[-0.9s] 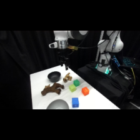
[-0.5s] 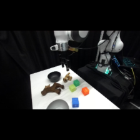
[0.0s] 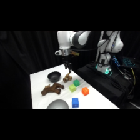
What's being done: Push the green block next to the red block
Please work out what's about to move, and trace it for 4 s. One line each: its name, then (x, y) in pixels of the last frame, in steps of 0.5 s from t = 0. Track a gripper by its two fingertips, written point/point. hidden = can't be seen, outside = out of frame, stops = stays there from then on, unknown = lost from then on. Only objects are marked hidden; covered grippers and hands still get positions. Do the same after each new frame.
dark green block: (77, 83) (77, 83) (77, 83) (77, 83) (77, 83) (78, 85) (81, 88) (83, 89) (82, 89)
robot gripper: (66, 69)/(70, 72) (70, 70)/(74, 74) (70, 72)/(74, 75) (70, 74)/(74, 78) (71, 77)/(76, 80) (72, 79)/(79, 82) (74, 81)/(82, 85) (75, 82)/(83, 86) (73, 79)/(79, 84)

